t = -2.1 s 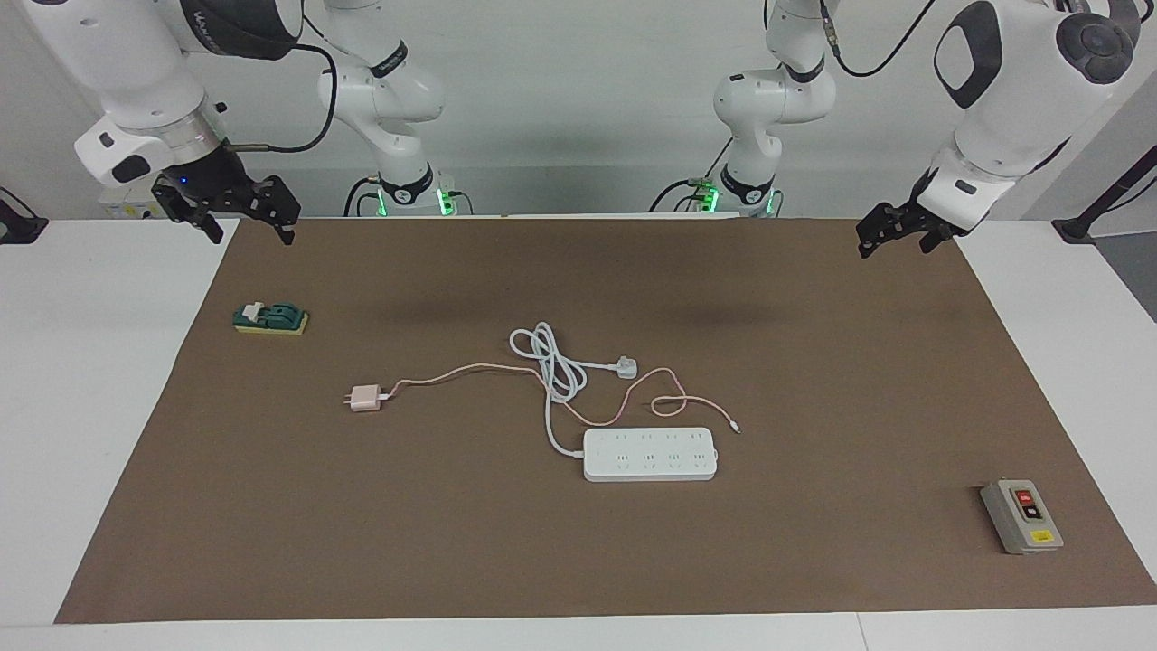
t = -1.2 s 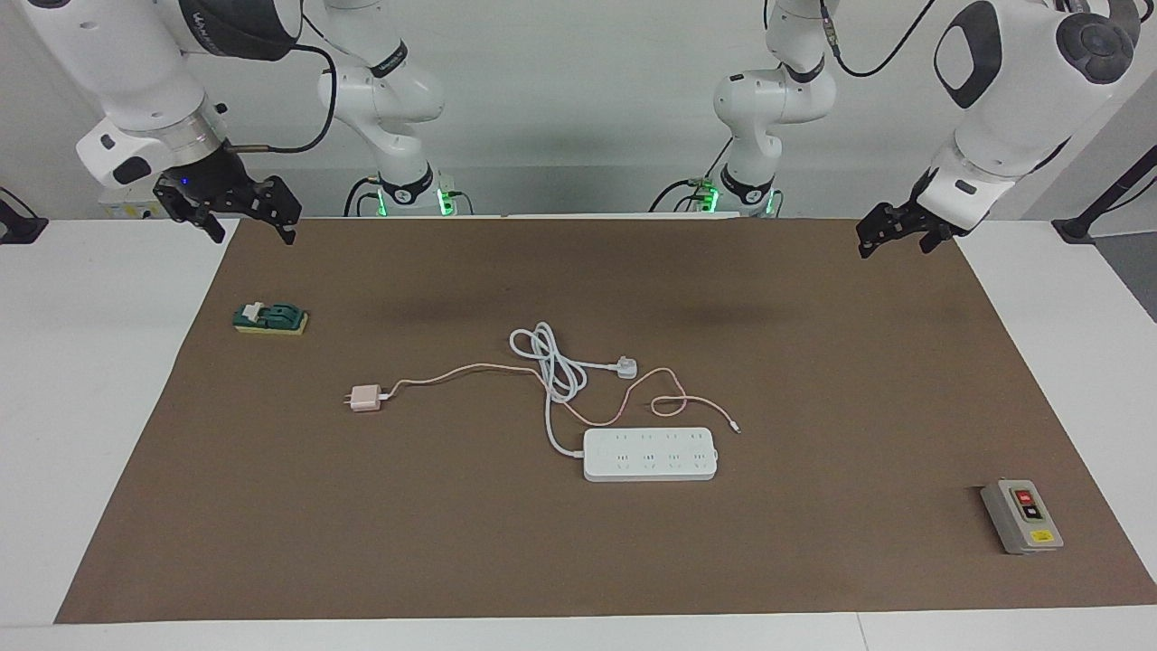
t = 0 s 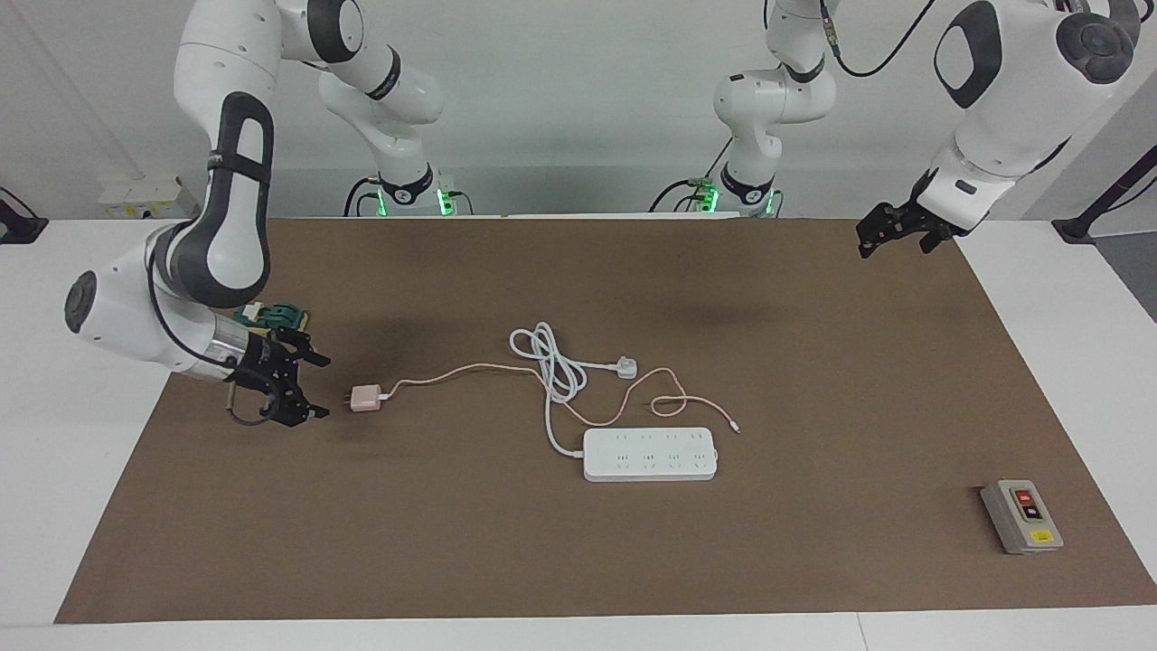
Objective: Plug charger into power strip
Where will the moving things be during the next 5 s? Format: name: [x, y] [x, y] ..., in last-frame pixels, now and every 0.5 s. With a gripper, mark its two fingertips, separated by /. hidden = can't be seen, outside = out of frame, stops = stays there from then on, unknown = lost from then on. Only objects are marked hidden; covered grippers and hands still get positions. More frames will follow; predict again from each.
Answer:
pink charger with cable: [365, 398] [365, 398] [365, 398] [366, 397] [370, 395] [410, 388] [512, 362] [611, 344] [665, 339] stops
robot's left gripper: [866, 252]/[923, 247] [867, 251]/[924, 246] [867, 251]/[924, 246] [867, 251]/[924, 246] [868, 252]/[925, 246] [869, 252]/[925, 246] [869, 252]/[925, 246] [869, 252]/[925, 246] [847, 253]/[900, 252] [833, 293]/[856, 310] [791, 336]/[795, 364]
robot's right gripper: [327, 367]/[326, 414] [350, 383]/[346, 429] [356, 374]/[355, 418] [359, 381]/[357, 417] [363, 388]/[362, 410] [392, 388]/[391, 412] [499, 359]/[499, 385] [614, 333]/[618, 358] [654, 335]/[659, 359] stops

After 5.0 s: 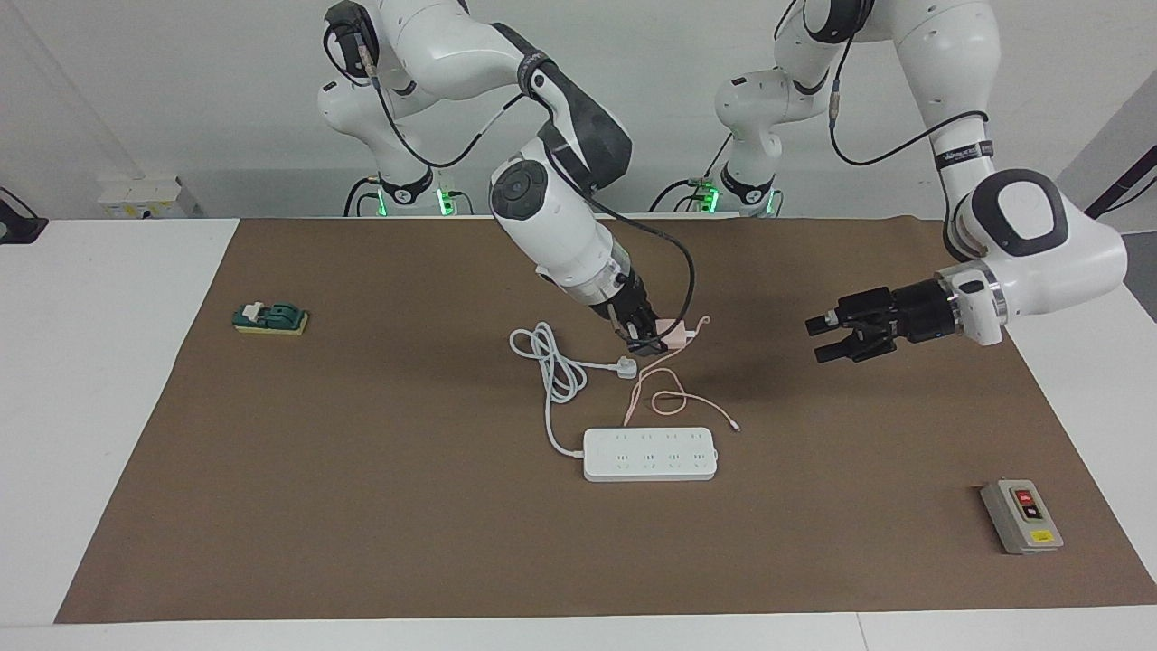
pink charger with cable: [673, 335] [673, 335] [673, 335] [673, 335] [673, 335] [674, 335] [681, 335] [689, 335] [708, 336] [749, 355] [756, 386]
robot's left gripper: [789, 337]/[793, 365] [726, 326]/[724, 360] [704, 313]/[697, 346] [686, 308]/[680, 340] [684, 314]/[679, 341] [676, 322]/[673, 338] [673, 325]/[671, 336] [685, 325]/[684, 336] [740, 329]/[741, 342] [771, 341]/[781, 354] [759, 382]/[771, 397]
robot's right gripper: [656, 328]/[662, 351] [656, 328]/[662, 351] [656, 328]/[662, 351] [656, 328]/[662, 351] [656, 328]/[662, 351] [656, 328]/[662, 351] [655, 328]/[661, 352] [645, 315]/[654, 364] [567, 328]/[561, 383] [438, 333]/[431, 387] [347, 315]/[378, 349]

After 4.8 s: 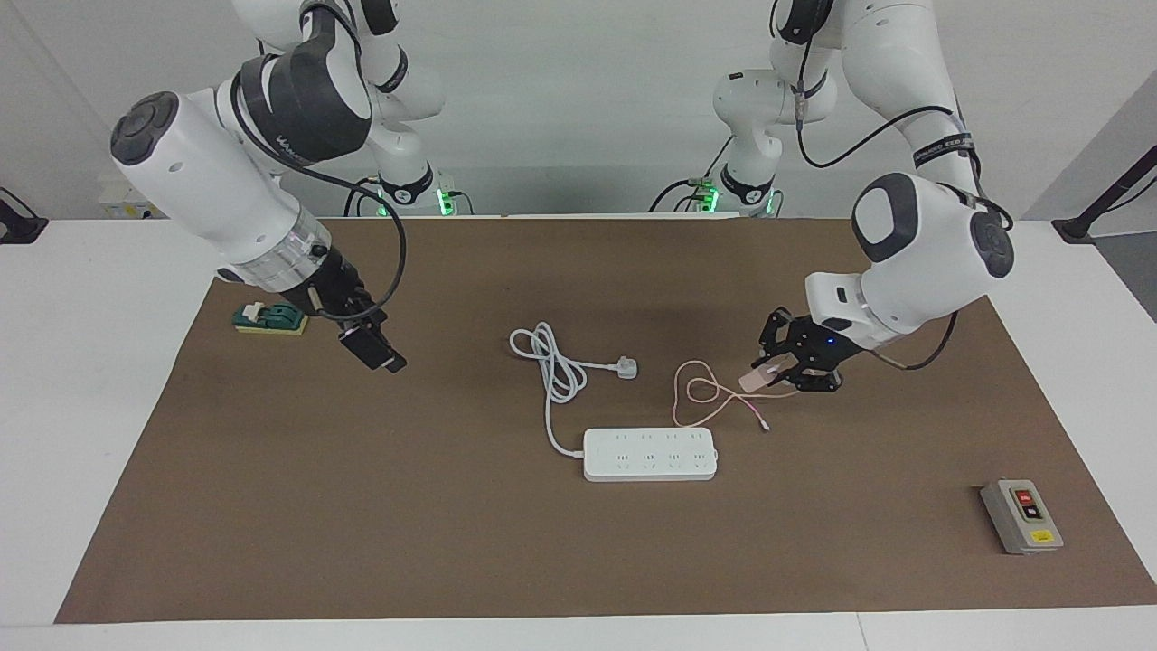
pink charger with cable: [759, 376] [749, 403] [723, 423] [707, 426] [705, 427] stops
robot's left gripper: [759, 366]/[771, 380] [755, 394]/[764, 410] [736, 419]/[743, 435] [712, 419]/[716, 435] [716, 421]/[719, 436] [710, 420]/[713, 435] stops
robot's right gripper: [382, 323]/[400, 366] [271, 303]/[325, 320] [228, 231]/[292, 233] stops

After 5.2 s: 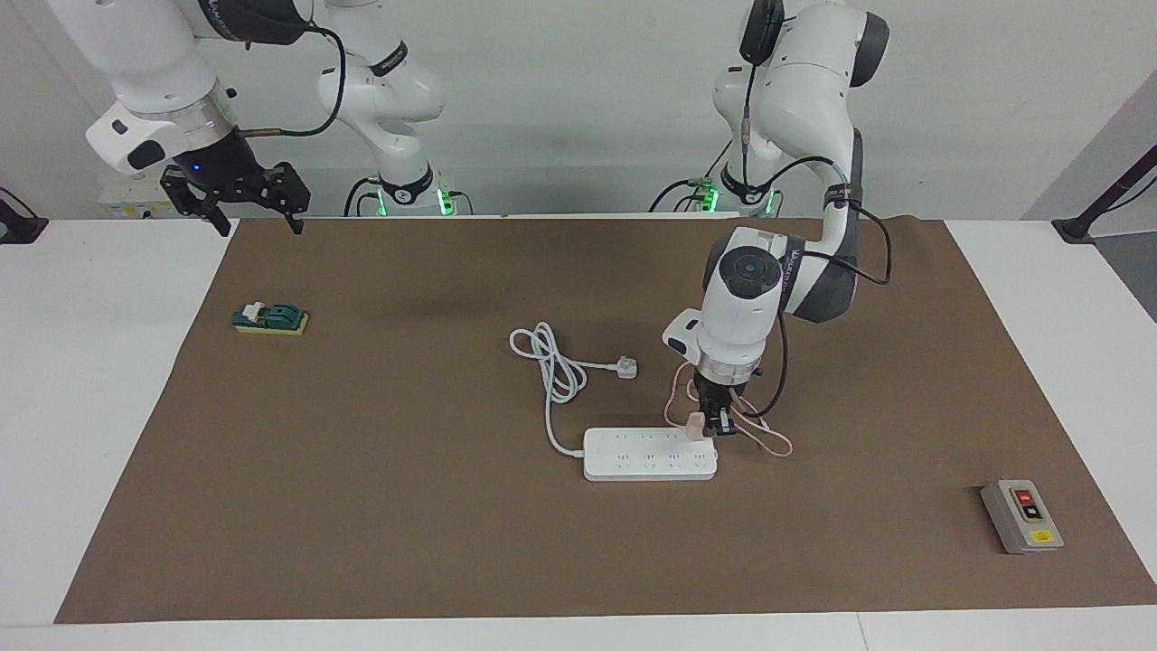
robot's left gripper: [706, 418]/[710, 433] [705, 422]/[710, 438] [705, 422]/[709, 438] [705, 422]/[709, 438] [699, 427]/[704, 447] [696, 419]/[707, 456] [696, 383]/[725, 431] [754, 289]/[805, 327] [825, 253]/[884, 266] [843, 245]/[902, 252] [854, 240]/[915, 238]

